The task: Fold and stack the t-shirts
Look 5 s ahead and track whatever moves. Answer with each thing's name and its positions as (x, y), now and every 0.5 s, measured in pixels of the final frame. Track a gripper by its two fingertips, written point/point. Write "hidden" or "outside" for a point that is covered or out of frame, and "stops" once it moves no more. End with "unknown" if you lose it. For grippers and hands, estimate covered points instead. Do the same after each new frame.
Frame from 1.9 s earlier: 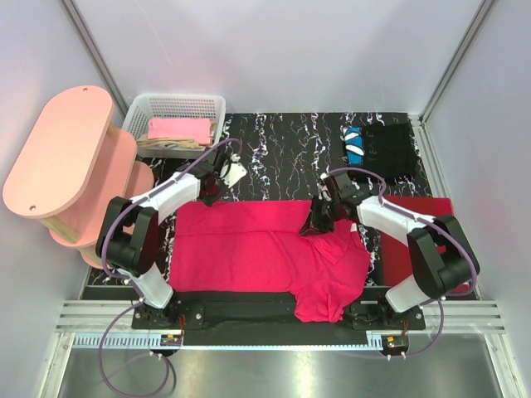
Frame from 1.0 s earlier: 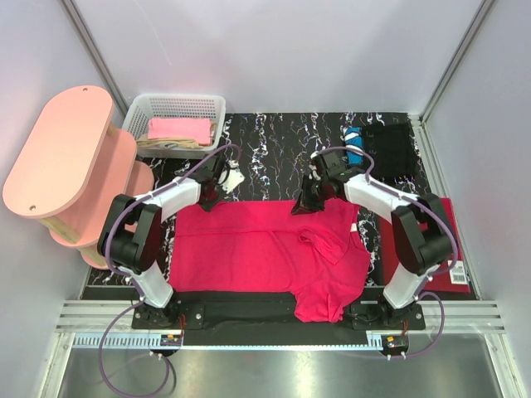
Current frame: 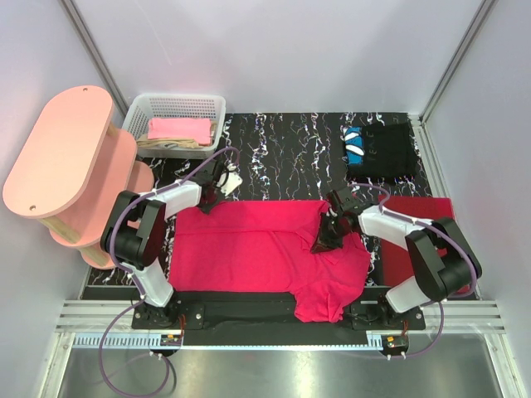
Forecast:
bright red t-shirt: (274, 252) (271, 250) (268, 250) (266, 250) (262, 250) (262, 250) (262, 250) (262, 250) (264, 251) (265, 251) (266, 242)
robot's left gripper: (201, 206)/(204, 209) (197, 204)/(200, 207) (196, 204)/(199, 207) (188, 204)/(191, 207) (186, 204)/(189, 208) (187, 206)/(190, 209) (187, 206)/(190, 209) (184, 206)/(188, 209) (184, 205)/(188, 208) (182, 198)/(186, 201) (182, 214)/(185, 217)
robot's right gripper: (312, 252)/(312, 252) (308, 206)/(312, 208) (326, 218)/(328, 218) (325, 218)/(350, 228) (332, 218)/(357, 228) (318, 204)/(342, 214) (309, 219)/(332, 229) (317, 220)/(339, 231) (320, 219)/(342, 232) (320, 195)/(342, 207) (319, 206)/(341, 218)

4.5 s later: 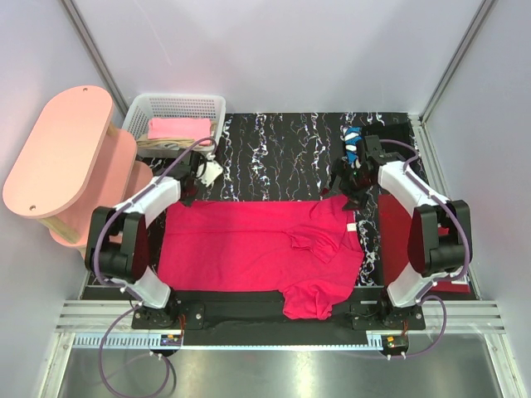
bright red t-shirt: (265, 251) (266, 243) (268, 234) (270, 227) (270, 227) (270, 227) (270, 226) (270, 225) (269, 226) stops
robot's left gripper: (183, 199)/(186, 202) (182, 213)/(185, 216) (185, 195)/(189, 198) (187, 187)/(191, 190) (169, 209)/(176, 215) (172, 239)/(178, 245) (173, 246)/(178, 252) (171, 232)/(177, 239) (175, 246)/(175, 246) (172, 247)/(172, 247) (170, 245)/(170, 245)
robot's right gripper: (320, 196)/(343, 209) (318, 206)/(341, 217) (319, 192)/(340, 205) (324, 170)/(345, 181) (292, 236)/(319, 235) (300, 277)/(328, 281) (306, 285)/(332, 292) (307, 286)/(323, 290) (318, 284)/(318, 284) (321, 278)/(321, 278) (329, 266)/(329, 266)

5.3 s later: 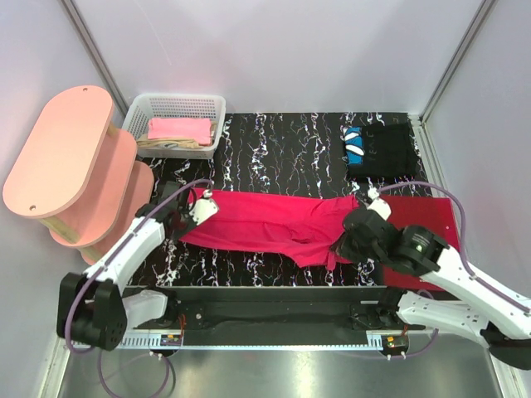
robot's left gripper: (175, 233)/(175, 233) (175, 223)/(179, 229) (166, 197)/(176, 213) (169, 212)/(173, 217) (170, 221)/(174, 227) (170, 221)/(175, 227) (169, 221)/(174, 228) (169, 223)/(174, 230) (179, 231)/(184, 240) (178, 236)/(182, 245) (177, 226)/(182, 234)
robot's right gripper: (330, 248)/(331, 248) (333, 218)/(335, 219) (328, 199)/(332, 201) (306, 220)/(315, 220) (301, 240)/(313, 236) (299, 240)/(309, 235) (304, 228)/(304, 228) (306, 205)/(307, 204) (305, 201)/(326, 194) (327, 220)/(347, 218) (324, 227)/(343, 225)

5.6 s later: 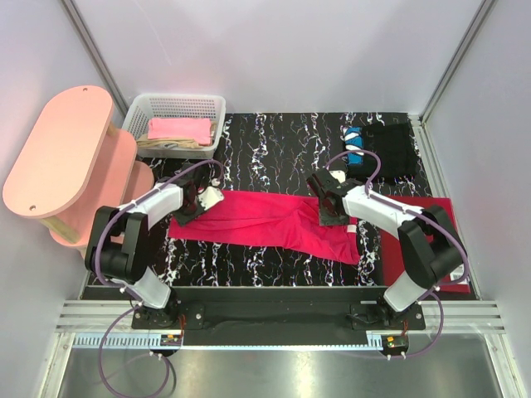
robot's left gripper: (177, 220)/(180, 226) (177, 221)/(177, 221) (177, 214)/(177, 214) (173, 213)/(173, 213) (166, 204)/(175, 217) (175, 217)/(182, 227) (183, 222)/(183, 222) (180, 219)/(180, 219) (173, 214)/(173, 214) (170, 194)/(175, 201) (156, 195)/(172, 217)
robot's right gripper: (328, 225)/(340, 224) (333, 225)/(342, 225) (342, 220)/(346, 220) (347, 201)/(350, 201) (341, 191)/(365, 194) (328, 217)/(348, 223) (325, 219)/(343, 224) stops

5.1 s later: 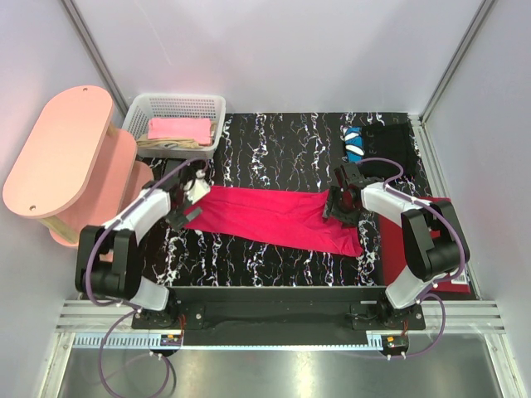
bright red t-shirt: (270, 218) (270, 218) (268, 217) (264, 214) (261, 209) (258, 205) (258, 205) (258, 205) (257, 201) (258, 196) (266, 198)
robot's left gripper: (156, 206)/(172, 227) (175, 187)/(194, 207) (185, 202)/(202, 222) (173, 207)/(190, 227) (178, 233)/(195, 253) (207, 229)/(222, 247) (192, 202)/(211, 221) (182, 216)/(197, 238) (187, 216)/(198, 240) (213, 222)/(224, 245) (225, 231)/(236, 252)
robot's right gripper: (325, 221)/(342, 226) (325, 221)/(343, 226) (325, 219)/(343, 224) (326, 203)/(343, 208) (319, 177)/(334, 182) (309, 148)/(322, 152) (301, 144)/(319, 147) (309, 195)/(325, 197) (310, 178)/(325, 183) (306, 153)/(318, 158) (310, 152)/(323, 157)

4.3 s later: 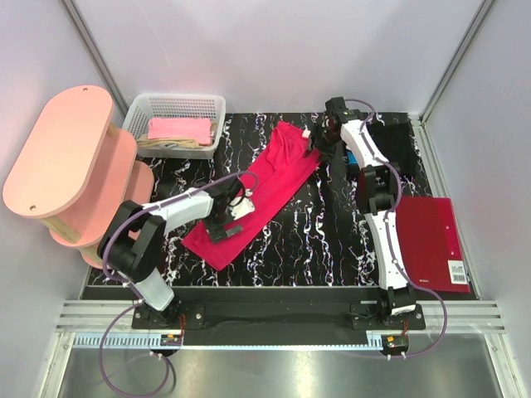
bright red t-shirt: (256, 196) (264, 198) (269, 199) stops
robot's left gripper: (202, 217)/(212, 241) (224, 230)/(234, 252) (185, 165)/(210, 185) (147, 202)/(176, 208) (145, 199)/(174, 204) (148, 201)/(176, 205) (150, 203)/(178, 208) stops
robot's right gripper: (305, 157)/(317, 161) (311, 152)/(322, 157) (291, 139)/(314, 140) (245, 262)/(263, 237) (223, 282)/(239, 256) (224, 286)/(237, 262) (224, 285)/(237, 262) (223, 284)/(236, 260) (224, 254)/(239, 233) (220, 264)/(234, 242) (219, 276)/(234, 254)

